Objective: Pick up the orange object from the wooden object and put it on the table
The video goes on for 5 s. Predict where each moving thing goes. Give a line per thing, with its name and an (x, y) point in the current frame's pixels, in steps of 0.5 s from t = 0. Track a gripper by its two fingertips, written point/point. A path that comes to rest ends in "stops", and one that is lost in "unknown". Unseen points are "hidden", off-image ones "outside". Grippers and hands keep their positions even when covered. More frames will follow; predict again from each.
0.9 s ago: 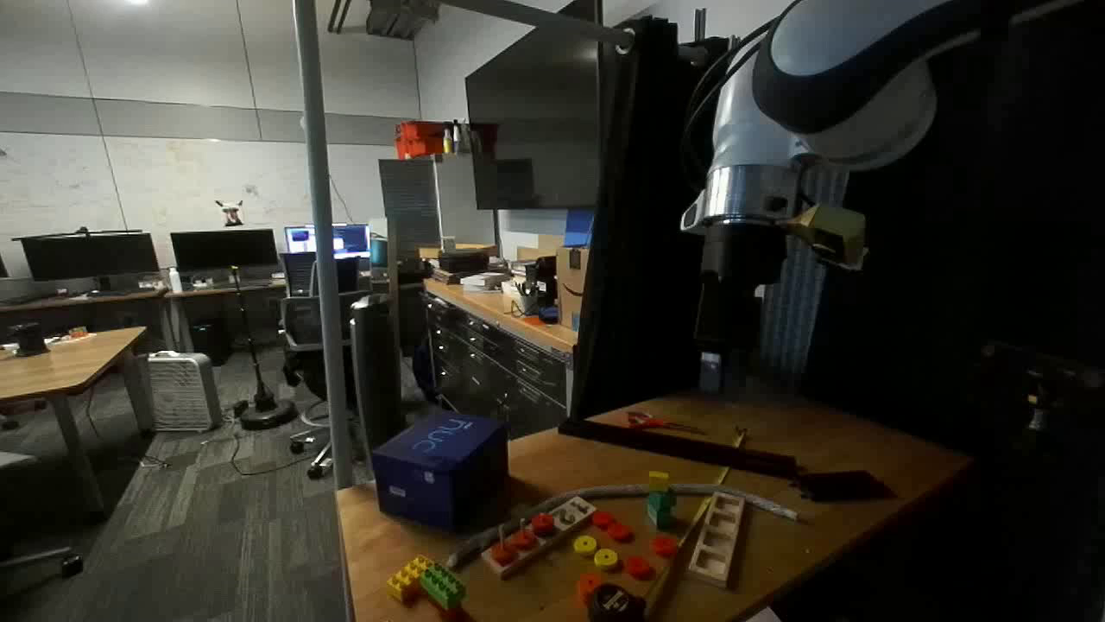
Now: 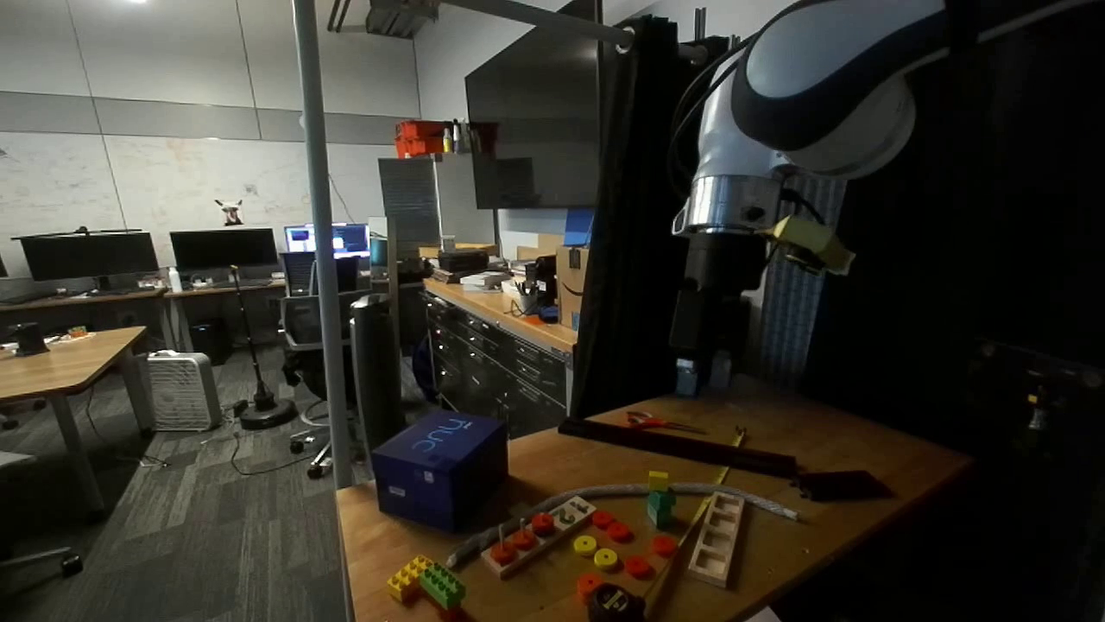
gripper: (717, 388)/(687, 397) (644, 408)/(588, 416) (604, 437)/(547, 438) (586, 465)/(537, 455) (556, 478)/(518, 457) (556, 487)/(529, 460) (568, 508)/(542, 480) (562, 523)/(536, 495) (555, 528)/(529, 500) (553, 527)/(534, 508) (550, 524)/(538, 512)

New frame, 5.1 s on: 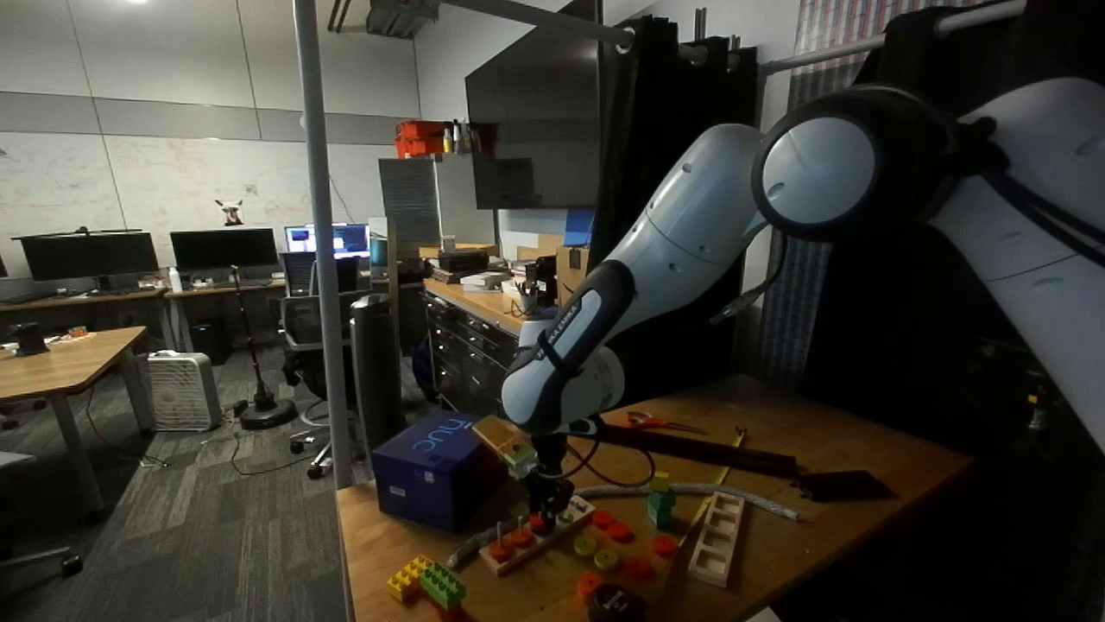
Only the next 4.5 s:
orange ring: (539, 524) (526, 515) (538, 529) (564, 565) stops
gripper: (550, 524)/(537, 512) (532, 514)/(519, 502) (550, 529)/(536, 517) (575, 569)/(559, 557) (579, 572)/(559, 560) (589, 562)/(544, 543) (597, 496)/(534, 497) (676, 437)/(597, 468) (785, 381)/(724, 416) (844, 361)/(813, 378)

